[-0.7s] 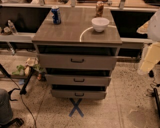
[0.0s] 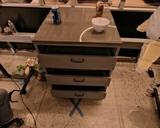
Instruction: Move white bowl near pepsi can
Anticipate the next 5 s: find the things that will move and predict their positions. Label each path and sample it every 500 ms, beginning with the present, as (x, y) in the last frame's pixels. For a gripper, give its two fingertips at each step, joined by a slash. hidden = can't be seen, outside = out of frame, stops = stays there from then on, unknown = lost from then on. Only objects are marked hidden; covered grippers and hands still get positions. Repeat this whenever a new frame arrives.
robot gripper with yellow fingers: (139, 71)/(137, 29) (130, 59)/(130, 23) (126, 55)/(127, 21) (125, 50)/(122, 18) (120, 44)/(116, 14) (113, 39)/(109, 10) (107, 33)/(102, 7) (104, 35)/(100, 10) (104, 35)/(100, 11) (103, 39)/(101, 16) (101, 39)/(100, 19)

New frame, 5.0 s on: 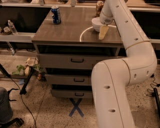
white bowl: (100, 24) (100, 25) (100, 25) (89, 16) (85, 13) (81, 13) (74, 12) (67, 16) (64, 18) (61, 21) (60, 24)
robot gripper with yellow fingers: (101, 39)/(100, 19) (100, 34)/(100, 25) (99, 32)/(100, 27) (91, 23)/(91, 18) (86, 21)/(87, 16) (82, 21)/(83, 15) (76, 20)/(76, 15) (69, 24)/(70, 18) (66, 26)/(66, 20) (64, 28)/(64, 22) (63, 30)/(62, 24)

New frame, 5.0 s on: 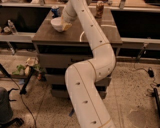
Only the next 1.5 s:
robot gripper with yellow fingers: (63, 30)/(62, 24) (71, 29)/(69, 18) (79, 28)/(77, 12) (84, 27)/(82, 8)

